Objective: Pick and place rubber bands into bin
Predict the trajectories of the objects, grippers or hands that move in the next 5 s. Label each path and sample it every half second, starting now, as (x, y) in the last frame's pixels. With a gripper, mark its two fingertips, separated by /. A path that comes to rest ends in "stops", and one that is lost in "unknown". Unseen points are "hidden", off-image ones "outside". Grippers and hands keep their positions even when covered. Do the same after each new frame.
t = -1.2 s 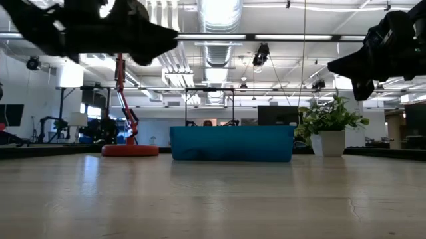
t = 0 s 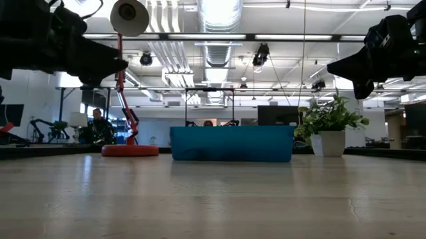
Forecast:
robot's left gripper: (129, 63)/(122, 53) (119, 64)/(108, 55) (108, 61)/(93, 53) (104, 67)/(87, 57) (104, 74)/(87, 65) (104, 81)/(87, 72) (104, 84)/(87, 76) stops

